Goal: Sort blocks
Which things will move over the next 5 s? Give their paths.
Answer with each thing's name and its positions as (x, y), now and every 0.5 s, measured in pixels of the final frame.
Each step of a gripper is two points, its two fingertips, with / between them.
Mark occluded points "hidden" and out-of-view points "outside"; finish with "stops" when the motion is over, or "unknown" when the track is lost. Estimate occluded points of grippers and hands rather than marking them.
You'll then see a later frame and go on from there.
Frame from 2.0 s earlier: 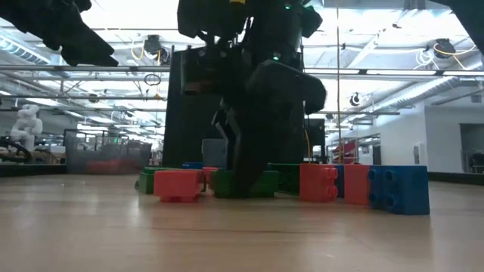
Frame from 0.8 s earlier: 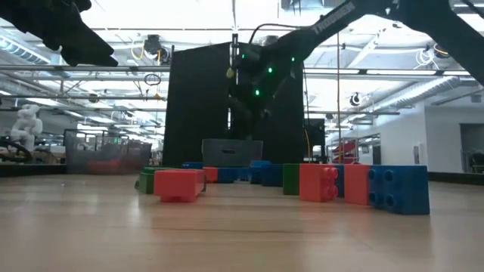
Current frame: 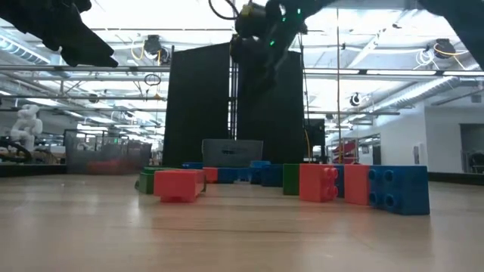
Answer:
blue block: (272, 175) (272, 175) (269, 175) (267, 175) (264, 175) stops
robot's right gripper: (236, 102)/(241, 111) (294, 155)/(289, 155) (292, 167)/(289, 166) (287, 162)/(284, 162) (279, 174)/(277, 172) (285, 177)/(283, 174) (281, 162)/(280, 161) (225, 100)/(227, 99) (227, 127)/(233, 128) (214, 95)/(218, 105) (253, 140)/(244, 149)

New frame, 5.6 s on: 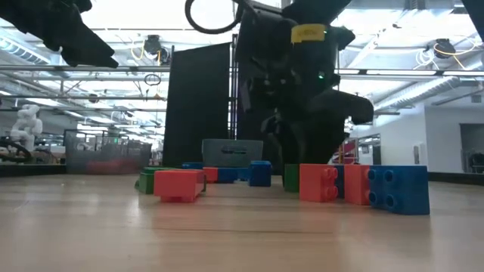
green block: (298, 178) (285, 168) (246, 137) (225, 117) (234, 120) hidden hidden hidden hidden hidden hidden
red block: hidden hidden hidden hidden hidden hidden hidden (413, 187) (418, 187) (419, 187) (423, 187)
blue block: (260, 175) (258, 175) (253, 174) stops
robot's right gripper: (303, 194)/(289, 190) (281, 186)/(277, 184) (200, 126)/(201, 124) (214, 112)/(217, 112) (216, 116)/(221, 118) (204, 97)/(208, 105) (301, 145)/(294, 150) (326, 169)/(325, 167) (312, 144)/(314, 148) (316, 158)/(321, 159) (330, 193)/(332, 190)

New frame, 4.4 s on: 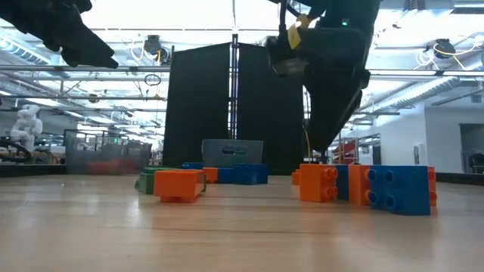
blue block: (340, 182) (339, 182) (298, 168) (224, 115) (229, 140) hidden hidden hidden hidden hidden hidden
red block: (306, 178) (306, 178) (306, 178) (306, 178) (306, 178) (306, 178) (306, 178) (293, 166) (271, 148) (230, 100) (176, 23)
blue block: (227, 175) (227, 175) (227, 175) (203, 172) stops
red block: (209, 175) (209, 175) (209, 175) (188, 174) stops
blue block: (193, 172) (193, 172) (193, 172) (175, 172) stops
robot's left gripper: (117, 67)/(113, 55) (117, 67)/(113, 55) (117, 67)/(113, 56) (117, 67)/(113, 56) (117, 67)/(113, 56) (117, 67)/(113, 56) (117, 67)/(113, 56) (117, 67)/(113, 56) (117, 67)/(113, 56) (117, 67)/(113, 56) (127, 45)/(130, 38)
robot's right gripper: (315, 150)/(319, 153) (330, 194)/(334, 189) (296, 179)/(297, 176) (211, 125)/(214, 124) (225, 129)/(230, 130) (217, 115)/(226, 120) (287, 136)/(281, 140) (313, 184)/(299, 180) (311, 187)/(304, 185) (182, 77)/(187, 77) (169, 10)/(174, 16)

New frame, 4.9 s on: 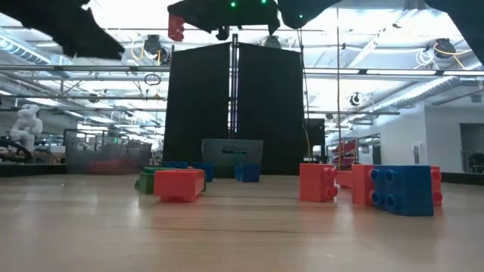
red block: (176, 26) (173, 10) (168, 12) (165, 16) (165, 21) (164, 25) (165, 25) (164, 25) (155, 43) (138, 85) (127, 126)
robot's left gripper: (122, 58)/(125, 51) (145, 26)/(148, 22) (152, 32)/(160, 32) (155, 34)/(164, 35) (155, 31)/(165, 36) (159, 27)/(168, 30) (160, 29)/(166, 31) (161, 29)/(164, 30) (153, 41)/(156, 43) (132, 92)/(136, 94) (117, 119)/(122, 121)
robot's right gripper: (169, 11)/(174, 16) outside/(174, 1) outside/(165, 2) outside (159, 9)/(165, 16) (160, 9)/(166, 16) (160, 9)/(166, 16) (159, 9)/(166, 17) outside/(178, 8) outside outside

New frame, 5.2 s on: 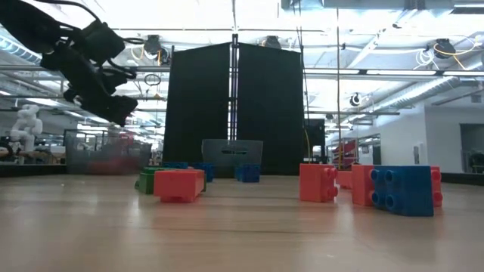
red block: (126, 141) (121, 162) stops
red block: (178, 185) (178, 185) (178, 185) (178, 185) (178, 185) (178, 185) (178, 185) (237, 185) (284, 184) (284, 184) (291, 179)
red block: (318, 182) (318, 182) (318, 182) (318, 182) (318, 182) (318, 182) (318, 182) (318, 182) (331, 183) stops
robot's left gripper: (112, 121)/(123, 125) (122, 126)/(135, 129) (139, 120)/(149, 117) (140, 123)/(146, 119) (157, 93)/(146, 83) (158, 83)/(145, 74) (152, 93)/(139, 84) (152, 93)/(139, 84) (150, 96)/(137, 87) (149, 98)/(136, 90) (148, 99)/(134, 92)
robot's right gripper: outside (201, 88)/(207, 98) (206, 151)/(182, 135) (196, 148)/(172, 128) (222, 16)/(213, 22) (157, 78)/(157, 80) (131, 126)/(132, 130) (217, 179)/(204, 177) (254, 127)/(241, 130) (281, 149)/(255, 144) (306, 178)/(272, 171)

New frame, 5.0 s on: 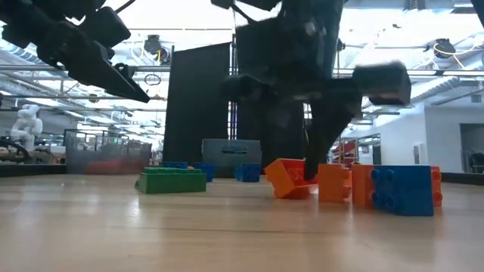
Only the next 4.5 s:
red block: (291, 179) (295, 180) (263, 137) (208, 65) (163, 5) (156, 0) (152, 0) (151, 2) (151, 3) (134, 49)
robot's left gripper: (148, 99)/(134, 92) (148, 99)/(134, 92) (149, 99)/(136, 93) (153, 75)/(153, 72) (150, 24)/(141, 15) (153, 6)/outside (160, 9)/outside (159, 4)/outside (158, 7)/(157, 4) (131, 66)/(136, 66)
robot's right gripper: (306, 178)/(272, 171) (302, 185)/(275, 179) (267, 180)/(258, 176) (152, 52)/(154, 51) outside outside outside outside outside outside

